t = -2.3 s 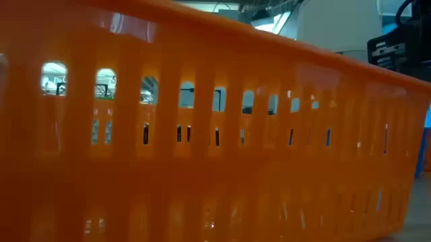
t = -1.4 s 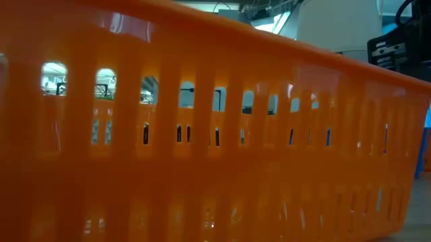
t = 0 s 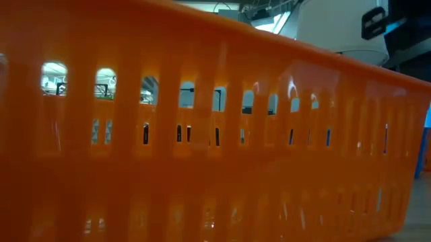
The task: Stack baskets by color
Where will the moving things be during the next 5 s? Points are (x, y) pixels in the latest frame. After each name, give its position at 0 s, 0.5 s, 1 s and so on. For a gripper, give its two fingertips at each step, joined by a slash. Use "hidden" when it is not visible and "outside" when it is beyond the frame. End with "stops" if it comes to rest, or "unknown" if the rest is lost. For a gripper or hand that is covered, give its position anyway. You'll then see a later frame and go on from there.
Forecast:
blue plastic basket: (367, 151) (367, 151) (367, 151) (367, 151) (367, 151) (369, 151) (355, 145) (325, 134) (291, 121) (291, 127) (293, 132)
right gripper: (364, 19)/(364, 36) (325, 28)/(340, 45) (316, 58)/(338, 68) (312, 85)/(341, 89) (314, 110)/(347, 114) (321, 129)/(344, 131) (318, 129)/(329, 129) (302, 117)/(308, 117) (276, 104)/(281, 104) (271, 112)/(276, 112) (272, 119)/(277, 119)

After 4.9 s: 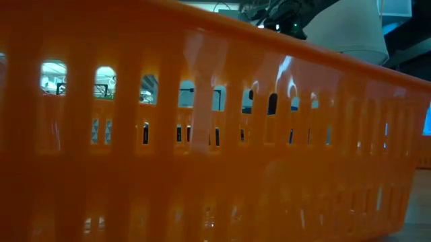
blue plastic basket: (292, 130) (298, 140) stops
right gripper: (271, 116)/(276, 116) (275, 130)/(281, 130) (270, 130)/(289, 130) (254, 103)/(279, 104) (242, 82)/(270, 84) (240, 81)/(269, 84) (240, 81)/(268, 84) (240, 82)/(268, 84) (239, 81)/(267, 84) (237, 80)/(265, 83) (230, 87)/(255, 90)

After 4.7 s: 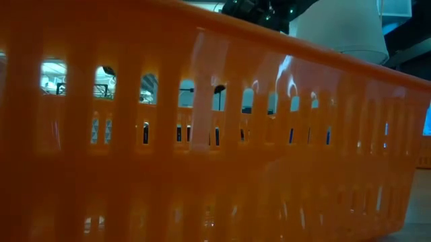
orange slotted basket: (195, 128) (195, 128) (195, 128) (195, 128) (195, 128) (193, 133) (189, 137) stops
blue plastic basket: hidden hidden hidden hidden hidden hidden hidden hidden hidden (261, 74) (307, 92)
right gripper: (236, 79)/(264, 82) (227, 93)/(249, 95) (207, 117)/(230, 118) (199, 128)/(222, 129) (199, 134)/(220, 135) (203, 137)/(216, 137) (210, 135)/(216, 135) (221, 118)/(226, 118) (234, 93)/(240, 93) (260, 69)/(265, 69) (306, 88)/(311, 88)
left gripper: outside outside outside outside outside (104, 84)/(128, 84) (110, 84)/(134, 84) (110, 79)/(134, 79) (103, 71)/(127, 71) (98, 64)/(121, 64) (98, 64)/(121, 64)

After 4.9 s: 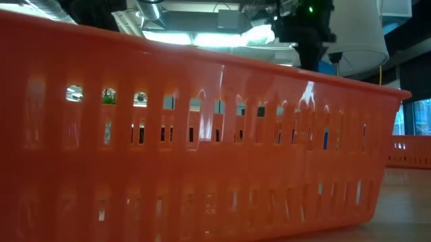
blue plastic basket: (298, 143) (298, 143) (290, 142) (283, 142) (276, 141) (265, 141) (257, 142) stops
blue plastic basket: (310, 84) (296, 122) (290, 121) (283, 119) (276, 118) (260, 118) (250, 116) (260, 114) (261, 118) (259, 124) (257, 121)
right gripper: (307, 81)/(312, 81) (300, 118)/(306, 118) (289, 115)/(294, 115) (277, 112)/(283, 112) (267, 110)/(273, 110) (254, 107)/(259, 107) (244, 102)/(249, 102) (250, 97)/(255, 97) (252, 107)/(258, 107) (253, 116)/(258, 116) (248, 111)/(253, 111)
left gripper: (98, 64)/(121, 64) (98, 64)/(121, 64) (96, 63)/(120, 63) (95, 62)/(119, 62) (93, 62)/(116, 62) (86, 60)/(110, 60) (81, 59)/(104, 59) stops

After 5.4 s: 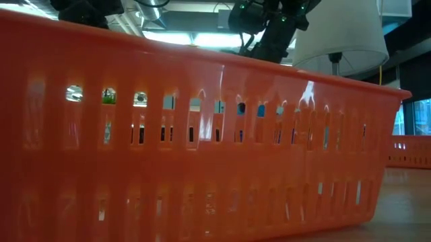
blue plastic basket: (257, 121) (259, 118) (260, 121) (259, 127) (259, 132) (259, 138) stops
right gripper: (248, 111)/(253, 111) (252, 106)/(257, 106) (255, 111)/(261, 111) (257, 118)/(264, 118) outside outside outside outside outside outside outside
left gripper: (81, 59)/(104, 59) (81, 59)/(104, 59) (81, 59)/(104, 59) (75, 62)/(99, 62) (59, 68)/(86, 68) (43, 75)/(73, 75) (31, 85)/(61, 85) (23, 101)/(53, 101) (19, 113)/(48, 113) (16, 122)/(44, 122) (13, 131)/(40, 131)

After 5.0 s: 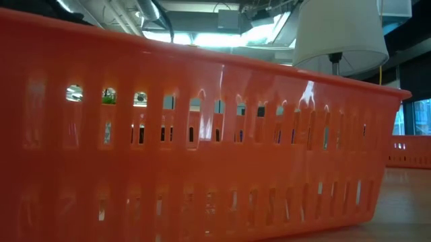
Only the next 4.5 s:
orange slotted basket: (187, 138) (187, 138) (187, 138) (187, 138) (187, 138) (187, 138) (187, 138) (186, 137) (184, 137) (170, 142)
orange slotted basket: hidden hidden hidden hidden hidden (49, 80) (110, 32) (183, 27) (208, 61) (174, 93)
left gripper: (13, 131)/(40, 131) (15, 131)/(35, 131) (16, 131)/(29, 131) (16, 118)/(25, 118) (14, 97)/(23, 97) (13, 84)/(22, 84) outside outside outside (79, 73)/(87, 71)

